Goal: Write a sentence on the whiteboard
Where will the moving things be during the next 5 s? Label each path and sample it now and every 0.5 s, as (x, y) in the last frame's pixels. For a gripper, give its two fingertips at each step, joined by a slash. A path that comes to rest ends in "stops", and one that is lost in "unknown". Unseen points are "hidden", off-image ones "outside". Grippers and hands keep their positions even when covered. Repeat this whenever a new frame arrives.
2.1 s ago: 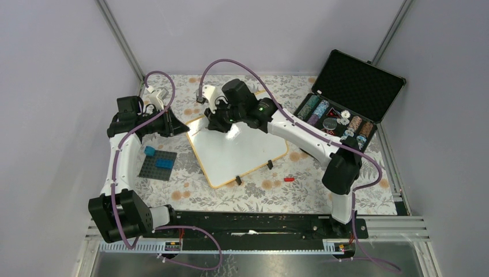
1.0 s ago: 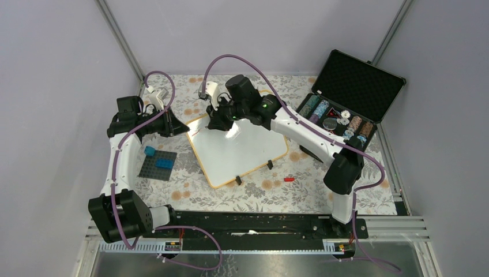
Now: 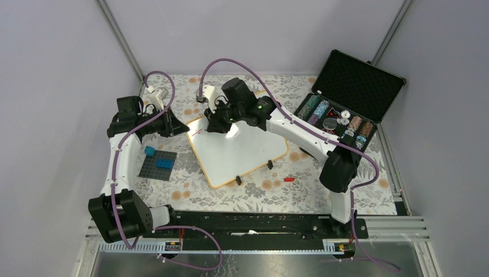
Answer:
red marker pen: (207, 129) (211, 139) (213, 142) (225, 132) (225, 133) (220, 135) (218, 136) (217, 136) (217, 138) (219, 139) (221, 137)
robot's right gripper: (208, 130)/(209, 128) (211, 137)/(211, 136) (213, 144)/(214, 142) (227, 127)/(227, 126) (226, 131)/(227, 130) (221, 134)/(222, 133) (218, 134)/(219, 133) (217, 134)/(218, 133) (216, 136)/(217, 135) (218, 142)/(219, 141) (222, 138)/(223, 137)

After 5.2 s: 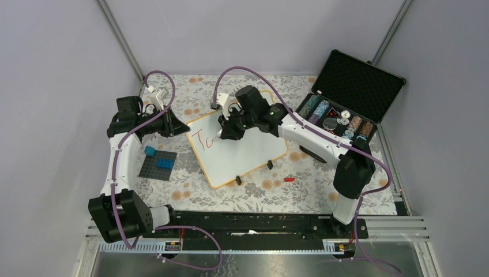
red marker pen: (222, 137) (219, 133) (217, 136) (224, 135) (228, 132) (226, 132) (225, 135) (227, 137) (228, 129) (228, 122) (230, 126)
robot's right gripper: (222, 136)/(223, 135) (220, 132)/(221, 130) (217, 135)/(218, 134) (228, 132)/(228, 131) (229, 132)/(230, 131) (226, 130)/(227, 129) (225, 134)/(226, 132) (227, 138)/(227, 137) (230, 130)/(230, 129) (229, 118)/(230, 117) (230, 127)/(231, 125)

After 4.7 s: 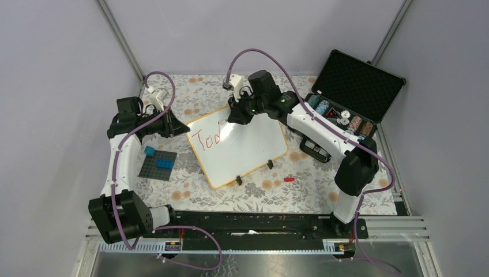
red marker pen: (228, 120) (231, 132) (233, 135) (237, 129) (237, 128) (237, 128) (236, 128) (233, 128) (233, 131) (234, 133) (237, 129)
robot's right gripper: (229, 119)/(230, 118) (231, 131)/(232, 130) (233, 133)/(234, 132) (237, 128)/(238, 127) (238, 127)/(239, 126) (237, 127)/(238, 126) (236, 127)/(236, 126) (233, 128)/(233, 127) (233, 133)/(234, 132) (235, 132)/(235, 131) (237, 128)/(238, 127)

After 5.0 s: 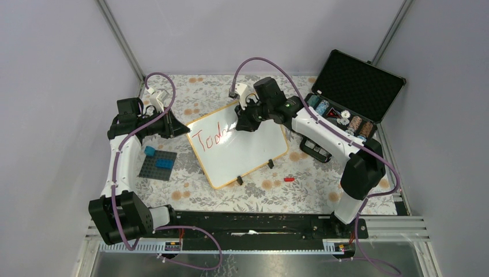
red marker pen: (237, 129) (236, 126) (238, 131) (238, 130) (239, 125) (239, 122) (240, 122) (240, 123) (242, 125) (244, 118) (244, 122)
robot's right gripper: (237, 127)/(238, 126) (237, 125)/(238, 124) (238, 130)/(239, 129) (239, 130)/(240, 128) (241, 124)/(241, 123) (239, 122)/(240, 121) (239, 123)/(239, 122) (241, 122)/(241, 121) (243, 126)/(243, 124) (244, 116)/(245, 115) (244, 119)/(245, 118)

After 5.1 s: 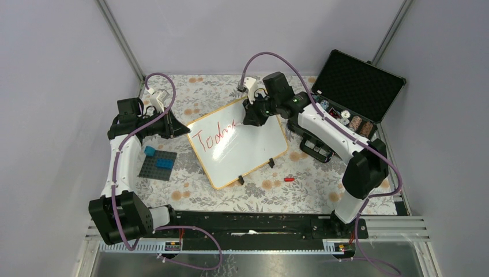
red marker pen: (244, 123) (245, 133) (243, 131) (247, 116) (246, 113) (246, 115) (248, 117) (252, 119) stops
robot's right gripper: (245, 122)/(245, 121) (246, 132)/(247, 131) (242, 132)/(243, 131) (248, 115)/(249, 114) (247, 112)/(248, 111) (247, 113)/(247, 112) (248, 118)/(249, 117) stops

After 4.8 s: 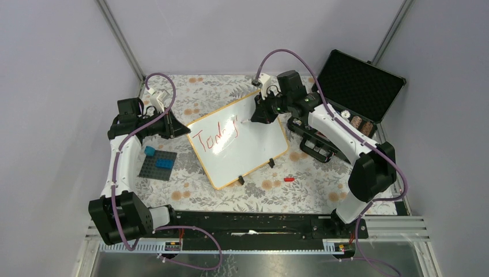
red marker pen: (252, 120) (251, 119) (250, 119) (250, 123) (252, 123) (254, 126) (251, 128) (263, 117) (264, 112) (263, 110) (261, 114)
robot's right gripper: (252, 119)/(253, 118) (251, 118)/(252, 117) (250, 118)/(250, 118) (250, 123)/(251, 122) (252, 122)/(253, 121) (254, 125)/(255, 125) (251, 128)/(252, 127) (263, 116)/(264, 115) (264, 111)/(265, 111) (263, 109)/(264, 109) (259, 112)/(260, 111)

